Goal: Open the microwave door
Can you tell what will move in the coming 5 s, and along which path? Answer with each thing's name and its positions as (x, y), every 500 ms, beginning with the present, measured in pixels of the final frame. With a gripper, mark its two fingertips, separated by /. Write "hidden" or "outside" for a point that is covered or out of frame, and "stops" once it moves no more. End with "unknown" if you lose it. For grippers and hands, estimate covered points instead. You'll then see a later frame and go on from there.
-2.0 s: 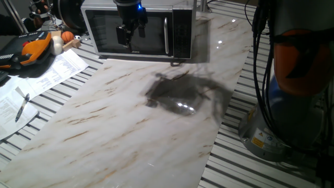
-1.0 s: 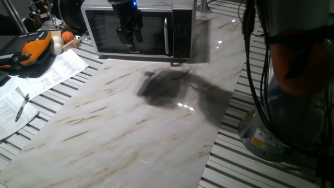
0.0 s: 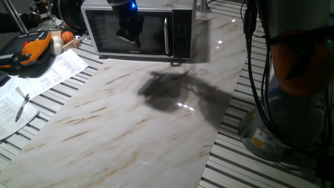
gripper: (137, 45)/(137, 45) (138, 45)/(138, 45) (137, 45)/(137, 45) (137, 45)/(137, 45) (138, 45)/(138, 45) (138, 44)/(141, 43) (146, 40)/(153, 38) (149, 36)/(154, 35) (152, 36)/(152, 36) (152, 36)/(153, 36) (154, 34)/(161, 33)

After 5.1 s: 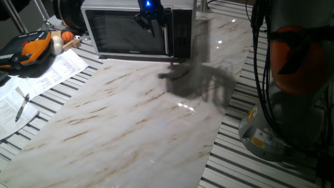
gripper: (154, 34)/(161, 33) (161, 32)/(168, 31) (163, 29)/(171, 28) (162, 28)/(169, 27) (163, 28)/(168, 27) (162, 29)/(166, 29) (161, 31)/(165, 31) (157, 35)/(161, 35) (153, 37)/(159, 38) (150, 40)/(157, 41) (152, 36)/(159, 37)

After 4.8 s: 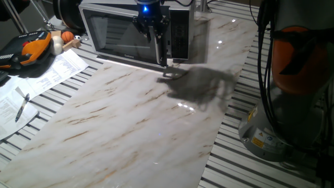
microwave door: (126, 36) (126, 36) (126, 36) (126, 36) (126, 36) (126, 36) (126, 36) (124, 38) (120, 42) stops
gripper: (150, 40)/(158, 41) (157, 32)/(159, 32) (164, 27)/(164, 27) (169, 23)/(169, 23) (172, 18)/(172, 18) (173, 16)/(173, 16) (168, 16)/(168, 16) (162, 19)/(162, 19) (155, 29)/(155, 29) (156, 31)/(156, 31) (161, 29)/(161, 29)

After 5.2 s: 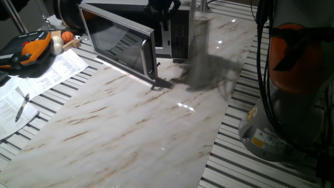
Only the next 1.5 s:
gripper: (166, 29)/(166, 29) (167, 36)/(167, 36) (167, 39)/(167, 39) (167, 39)/(167, 39)

